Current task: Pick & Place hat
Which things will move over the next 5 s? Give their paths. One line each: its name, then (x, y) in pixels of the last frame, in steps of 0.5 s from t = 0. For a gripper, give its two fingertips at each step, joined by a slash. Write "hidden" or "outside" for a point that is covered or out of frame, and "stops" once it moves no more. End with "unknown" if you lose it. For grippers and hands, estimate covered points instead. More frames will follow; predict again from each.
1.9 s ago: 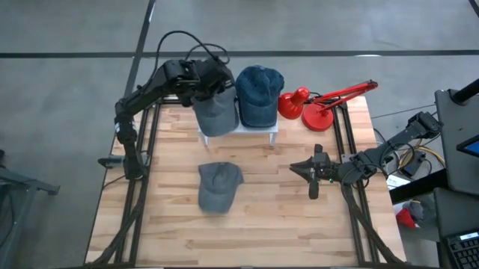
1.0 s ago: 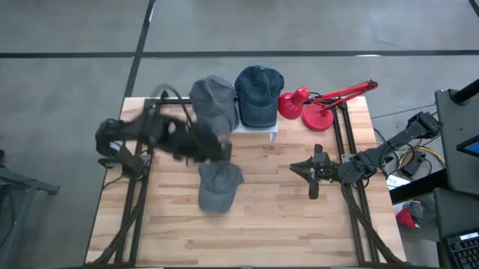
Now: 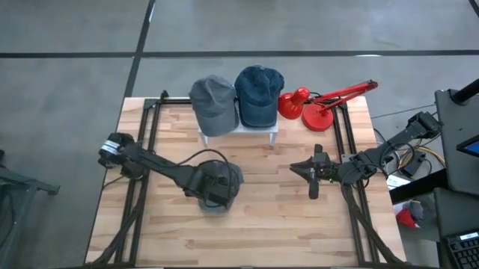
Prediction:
gray baseball cap: (219, 187) (219, 187) (218, 188) (217, 189) (214, 185) (214, 156) (214, 109) (211, 85) (208, 81) stops
robot's left gripper: (218, 185)/(225, 184) (217, 181)/(227, 180) (217, 187)/(228, 187) (224, 189)/(225, 189) (220, 188)/(220, 188) (218, 154)/(218, 154) (209, 104)/(209, 104) (207, 76)/(208, 76) (212, 78)/(212, 78) (217, 81)/(217, 81) (204, 74)/(204, 73)

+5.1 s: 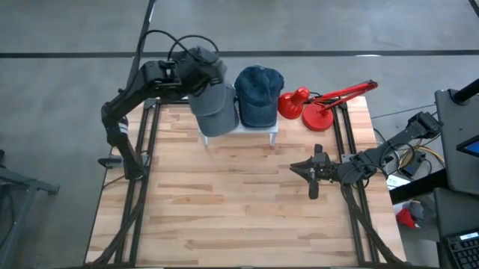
gray baseball cap: (204, 80) (208, 86) (213, 93) stops
robot's left gripper: (201, 73)/(201, 73) (203, 83)/(204, 83) (215, 88)/(215, 87) (220, 89)/(221, 88) (219, 88)/(221, 88) (215, 84)/(216, 84) (218, 86)/(220, 86) (215, 85)/(222, 83) (217, 75)/(224, 73) (215, 72)/(223, 71) (215, 81)/(222, 81)

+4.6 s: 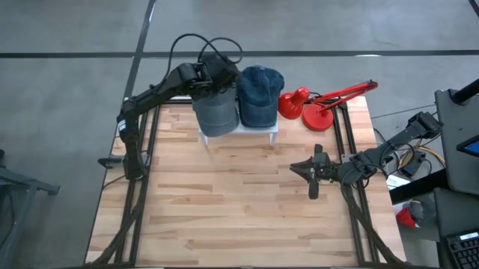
robot's left gripper: (215, 75)/(222, 74) (216, 81)/(223, 80) (215, 67)/(222, 66) (212, 76)/(220, 78) (201, 97)/(207, 103) (196, 126)/(200, 132) (190, 141)/(192, 147) (182, 144)/(184, 149) (182, 148)/(183, 153) (189, 152)/(190, 157) (189, 151)/(190, 155)
robot's right gripper: (290, 168)/(290, 166) (290, 168)/(290, 166) (290, 168)/(290, 166) (290, 168)/(290, 166) (290, 168)/(290, 166) (290, 168)/(290, 166) (290, 168)/(290, 166) (290, 168)/(290, 166) (290, 167)/(291, 165) (290, 162)/(291, 159) (285, 157)/(285, 155)

